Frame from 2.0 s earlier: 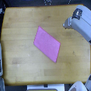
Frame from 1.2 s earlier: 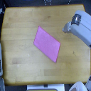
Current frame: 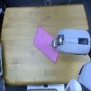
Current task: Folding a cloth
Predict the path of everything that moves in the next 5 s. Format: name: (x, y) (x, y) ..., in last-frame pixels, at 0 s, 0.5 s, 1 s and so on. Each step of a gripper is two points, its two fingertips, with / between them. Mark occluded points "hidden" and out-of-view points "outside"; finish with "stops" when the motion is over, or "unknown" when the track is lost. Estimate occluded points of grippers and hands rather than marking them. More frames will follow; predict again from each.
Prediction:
pink cloth: (47, 44) (47, 44) (47, 44) (47, 44) (47, 44) (47, 44) (47, 44) (47, 44) (47, 44) (45, 41) (41, 37)
robot gripper: (50, 44)/(55, 46) (51, 48)/(56, 49) (51, 51)/(57, 52) (51, 52)/(56, 54) (51, 52)/(56, 53) (52, 52)/(56, 53) (52, 52)/(55, 53) (54, 52)/(55, 53) (54, 51)/(54, 51) (51, 44)/(52, 45) (45, 38)/(46, 38)

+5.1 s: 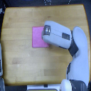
pink cloth: (41, 37) (38, 37) (36, 36) (35, 36) (35, 36) (35, 36) stops
robot gripper: (44, 36)/(45, 37) (35, 36)/(36, 36) (30, 36)/(31, 36) (29, 35)/(30, 36) (28, 34)/(31, 35) (27, 33)/(33, 35) (27, 32)/(34, 34) (26, 30)/(33, 32) (25, 27)/(32, 30) (33, 21)/(39, 24) (42, 14)/(45, 18)

